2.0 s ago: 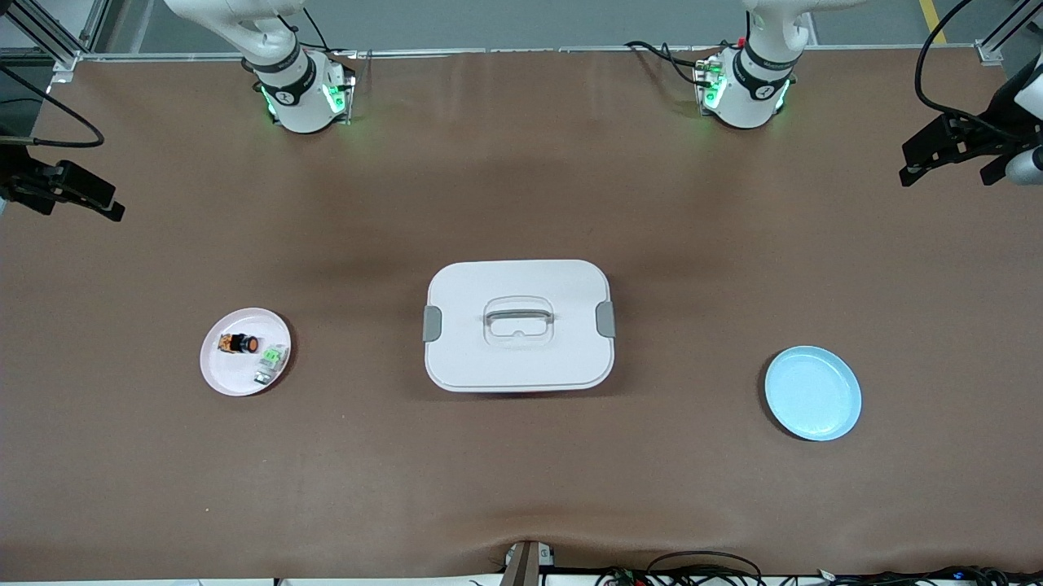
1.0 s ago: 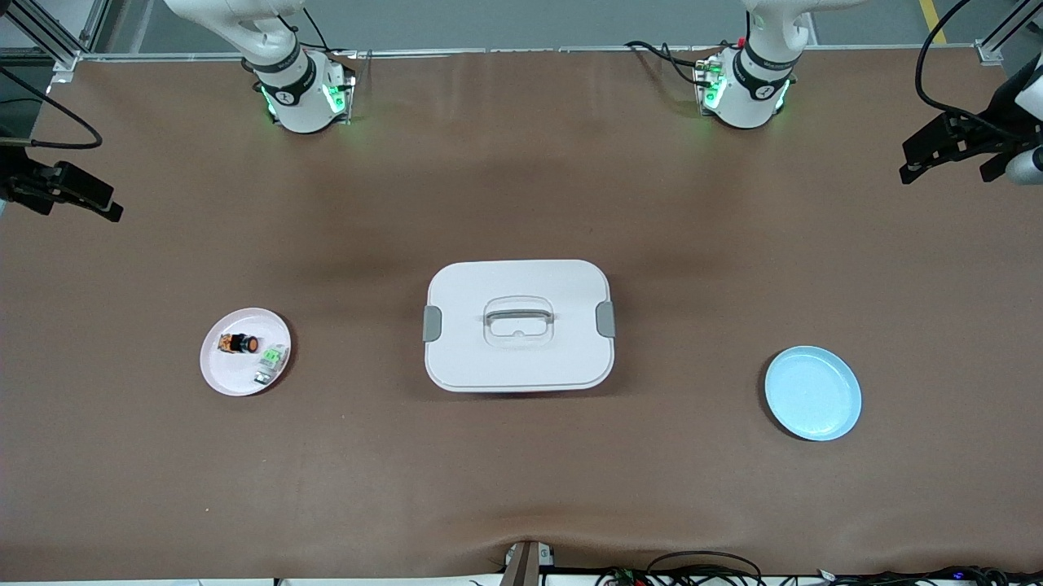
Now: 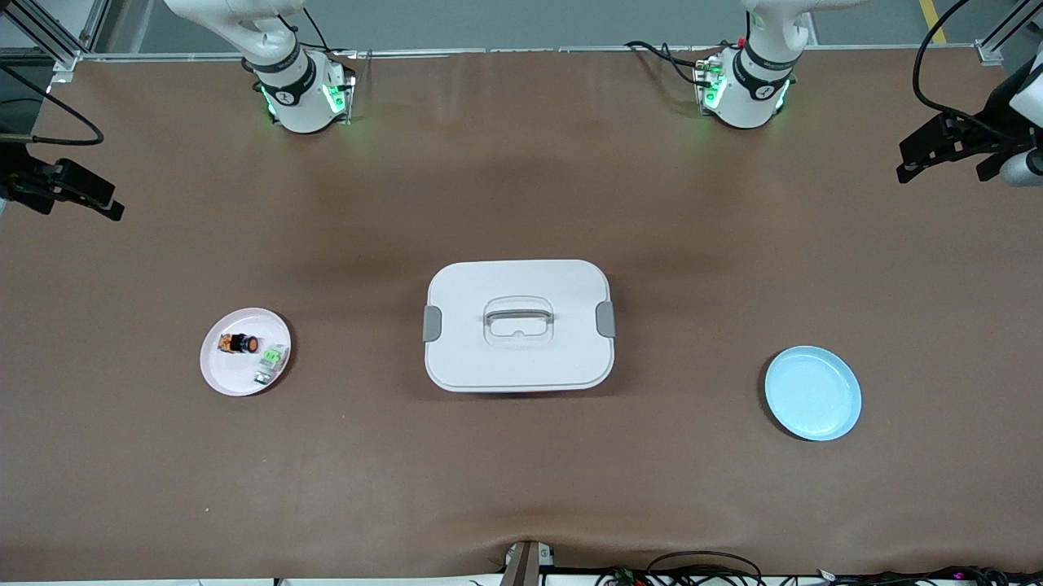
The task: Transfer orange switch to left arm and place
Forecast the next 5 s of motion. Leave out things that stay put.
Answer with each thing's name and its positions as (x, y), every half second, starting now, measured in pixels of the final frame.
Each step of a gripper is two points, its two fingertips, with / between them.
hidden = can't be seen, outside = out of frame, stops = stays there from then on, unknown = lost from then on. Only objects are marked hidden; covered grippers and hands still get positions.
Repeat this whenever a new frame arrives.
robot's right gripper: (54, 208)/(118, 214) (51, 210)/(116, 216) (51, 210)/(115, 216) (48, 210)/(113, 216) (39, 214)/(103, 222) (105, 282)/(162, 289) (130, 313)/(185, 320) (168, 332)/(218, 334) (183, 342)/(229, 342) (208, 338)/(248, 339) (214, 339)/(253, 341)

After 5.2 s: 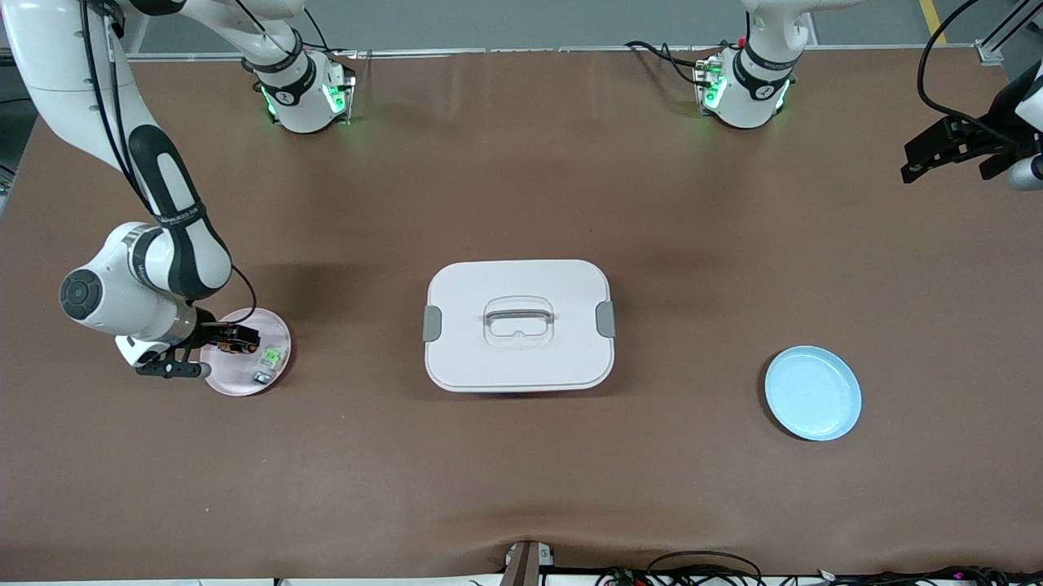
orange and black switch: (238, 343) (238, 343) (239, 342) (239, 332) (256, 302) (313, 265) (393, 240) (473, 222) (552, 210) (611, 198) (638, 191)
robot's left gripper: (907, 177)/(978, 174) (903, 177)/(974, 175) (901, 176)/(971, 173) (900, 175)/(971, 172) (900, 175)/(970, 172) (897, 174)/(968, 172) (884, 171)/(952, 173) (848, 166)/(909, 174) (799, 179)/(846, 194) (744, 206)/(782, 226) (695, 210)/(730, 230)
robot's right gripper: (215, 340)/(254, 341) (216, 341)/(255, 343) (224, 342)/(253, 343) (230, 330)/(258, 333) (231, 295)/(259, 307) (305, 251)/(334, 275) (377, 224)/(399, 258) (466, 211)/(479, 253) (560, 203)/(566, 248) (625, 192)/(626, 238) (649, 181)/(648, 228)

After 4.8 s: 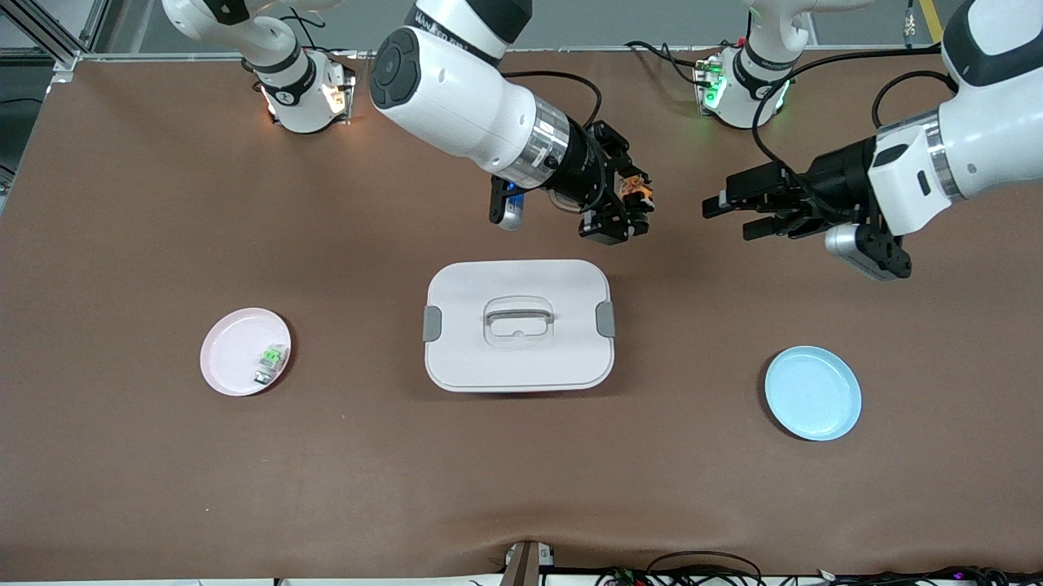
orange and black switch: (637, 190) (640, 192) (644, 193) (646, 195) (648, 198) (650, 200) (683, 235) (717, 266) (752, 292) (788, 317) (822, 343)
robot's left gripper: (707, 209)/(744, 231) (685, 207)/(716, 226) (654, 194)/(684, 214) (633, 191)/(659, 208) (636, 195)/(651, 204) (643, 200)/(658, 209) (674, 219)/(690, 228) (711, 253)/(728, 263) (751, 275)/(766, 287) (795, 301)/(808, 316) (826, 329)/(835, 346)
robot's right gripper: (643, 182)/(643, 229) (651, 184)/(650, 231) (653, 182)/(652, 229) (658, 185)/(655, 232) (659, 186)/(656, 233) (663, 176)/(659, 239) (648, 173)/(657, 231) (581, 173)/(624, 205) (436, 206)/(496, 208) (290, 259)/(353, 249) (197, 284)/(268, 280)

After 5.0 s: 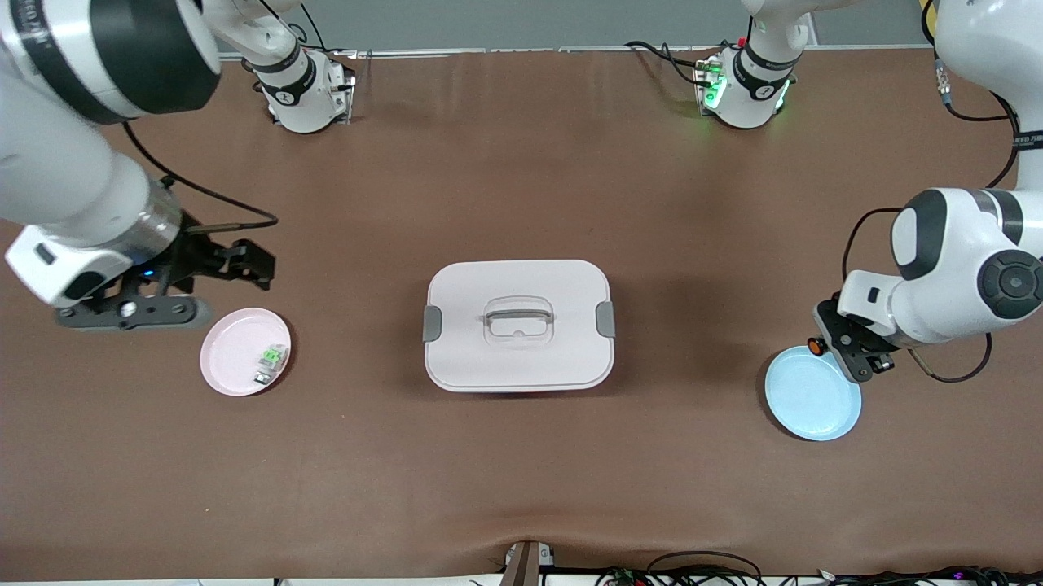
orange and black switch: (823, 343) (825, 363) (823, 375) (818, 379) (816, 383) stops
robot's left gripper: (827, 330)/(836, 347) (830, 354)/(837, 371) (830, 370)/(833, 387) (822, 377)/(824, 393) (824, 382)/(826, 397) (819, 384)/(820, 399) (818, 381)/(820, 406) (828, 376)/(831, 419) (831, 361)/(842, 407) (817, 340)/(845, 385) (802, 320)/(847, 355)
robot's right gripper: (195, 285)/(265, 282) (110, 315)/(183, 314) (71, 317)/(143, 320) (69, 315)/(139, 319) (68, 316)/(135, 321) (51, 313)/(116, 322) (24, 300)/(92, 310) (23, 282)/(92, 292) (21, 265)/(90, 272) (32, 261)/(99, 269) (48, 237)/(113, 244)

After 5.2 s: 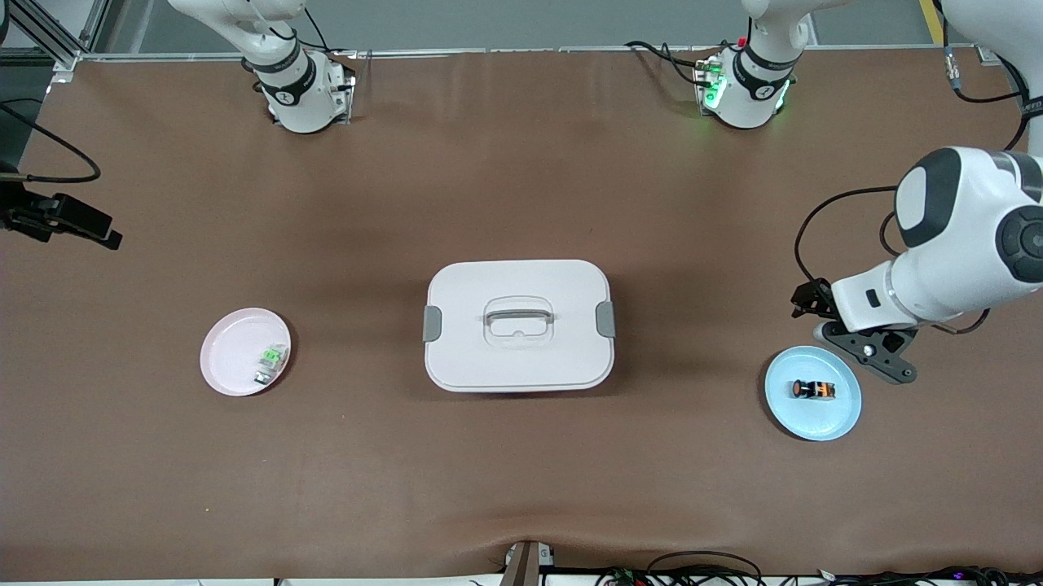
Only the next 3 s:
robot's left gripper: (798, 313)/(847, 341) (806, 289)/(865, 298) (845, 264)/(912, 268) (869, 258)/(936, 260) (873, 250)/(942, 252) (886, 240)/(957, 241) (900, 218)/(975, 216)

